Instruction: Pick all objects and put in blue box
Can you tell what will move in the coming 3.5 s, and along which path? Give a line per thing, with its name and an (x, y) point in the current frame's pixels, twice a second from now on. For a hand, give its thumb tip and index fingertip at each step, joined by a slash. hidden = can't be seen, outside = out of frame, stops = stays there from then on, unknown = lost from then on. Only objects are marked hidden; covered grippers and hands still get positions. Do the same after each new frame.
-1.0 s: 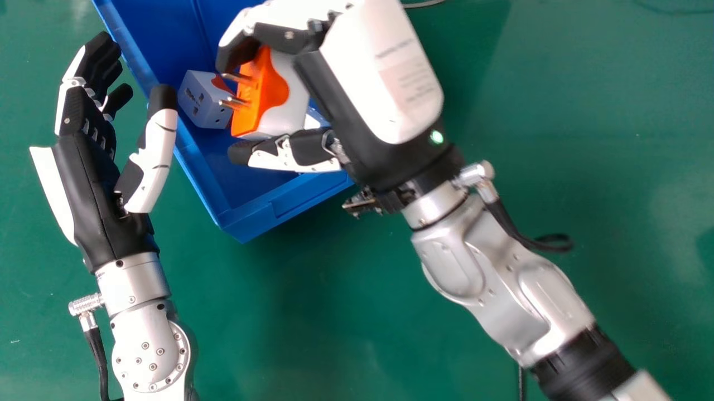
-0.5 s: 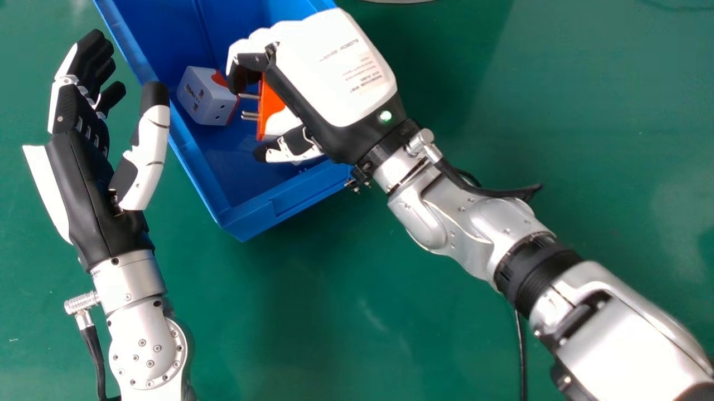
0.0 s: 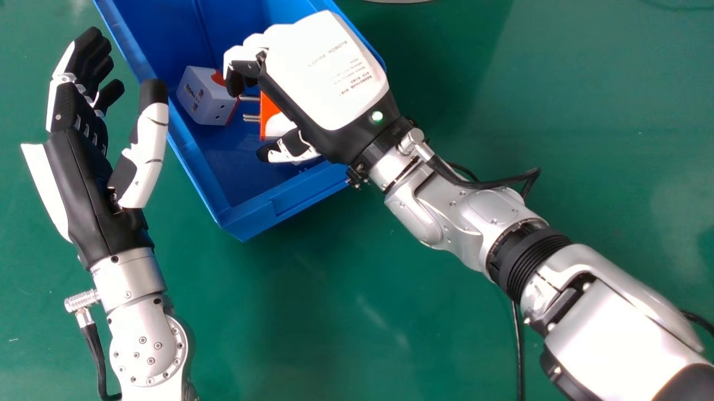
white and orange plug adapter: (284, 110) (279, 105) (220, 145) stops
left robot hand: (154, 82)/(96, 30) (154, 78)/(95, 23) (155, 72)/(97, 18) (156, 88)/(97, 33) (158, 101)/(100, 49) (158, 109)/(106, 58) stops
right robot hand: (260, 154)/(233, 91) (264, 139)/(220, 76) (262, 148)/(199, 13) (247, 175)/(263, 0) (322, 177)/(418, 6) (405, 169)/(500, 22) (416, 175)/(499, 50) (412, 177)/(498, 53)

